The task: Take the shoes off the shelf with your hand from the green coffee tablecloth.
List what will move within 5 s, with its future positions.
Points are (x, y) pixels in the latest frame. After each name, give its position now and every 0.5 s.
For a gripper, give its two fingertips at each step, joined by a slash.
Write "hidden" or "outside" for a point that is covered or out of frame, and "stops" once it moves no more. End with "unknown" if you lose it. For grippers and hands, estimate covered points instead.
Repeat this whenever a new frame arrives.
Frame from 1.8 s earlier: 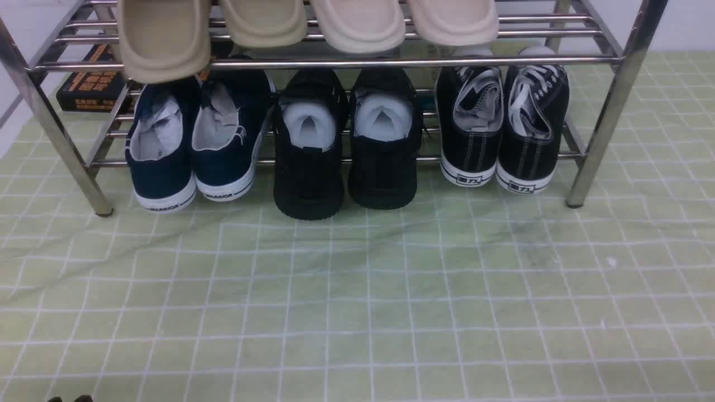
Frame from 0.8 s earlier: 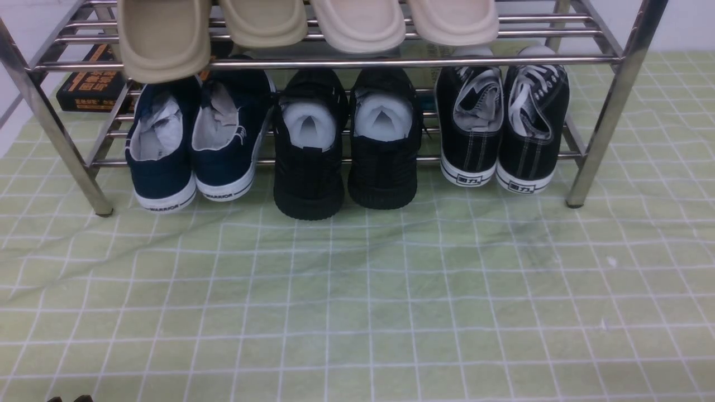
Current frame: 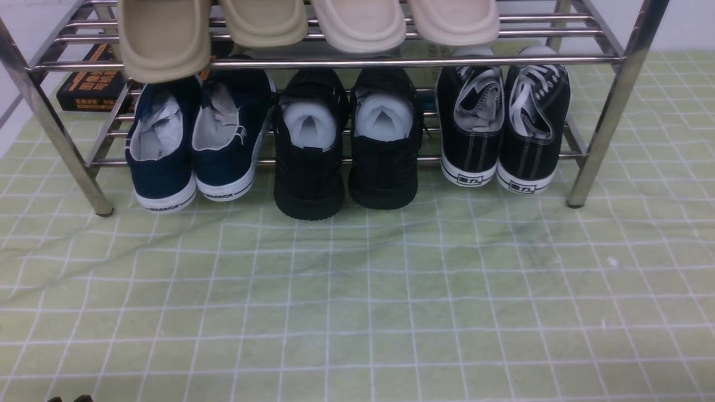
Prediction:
black canvas sneaker with white laces: (470, 117) (470, 117) (470, 117) (470, 117) (470, 117) (470, 117) (474, 116) (477, 131) (468, 144) (461, 126) (519, 268)
robot's right gripper: outside outside (537, 270)/(549, 268) (431, 133)/(458, 129) (439, 116)/(464, 110) (447, 135)/(470, 127) (464, 122)/(466, 122) (469, 145)/(471, 144) (446, 158)/(448, 157) (445, 121)/(447, 120) (499, 210)/(502, 209)

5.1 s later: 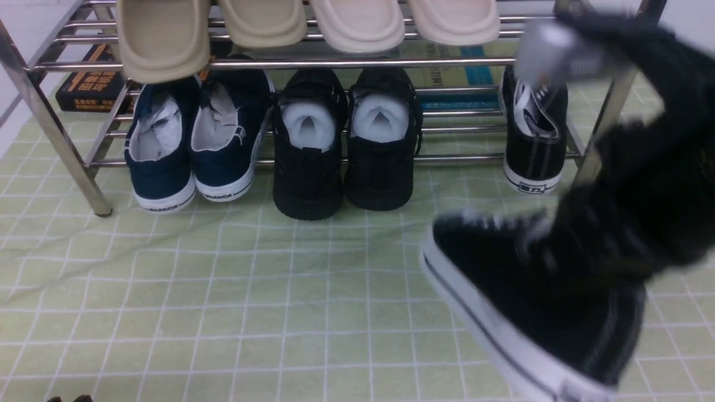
black canvas sneaker with white laces: (534, 305) (378, 382) (374, 343) (369, 326) (365, 324) stops
black canvas sneaker with white laces: (536, 122) (536, 122) (536, 122) (536, 122) (536, 122) (536, 122) (536, 122) (536, 122) (534, 130) (531, 141) (498, 195)
robot's right gripper: (525, 280)/(528, 279) (385, 389)/(388, 387) (358, 311)/(362, 309) (348, 344)/(352, 342) (319, 367)/(341, 357) (309, 256)/(351, 238) (514, 104)/(514, 104) (530, 142)/(553, 136) (497, 149)/(527, 137) (521, 157)/(523, 157) (518, 222)/(520, 221)

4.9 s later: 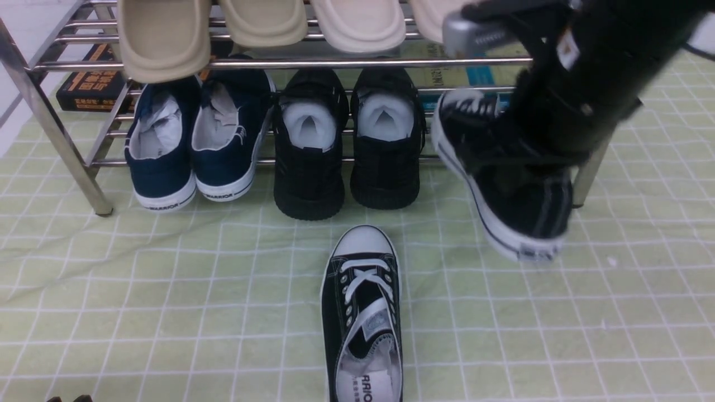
black canvas sneaker with white laces: (504, 175) (474, 273) (461, 297) (456, 304) stops
robot's right gripper: (506, 184)/(508, 183) (492, 323)/(494, 322) (451, 319)/(454, 317) (421, 360)/(449, 349) (445, 325)/(470, 306) (677, 299)/(677, 299) (695, 331)/(696, 330) (696, 331)/(697, 329) outside outside outside

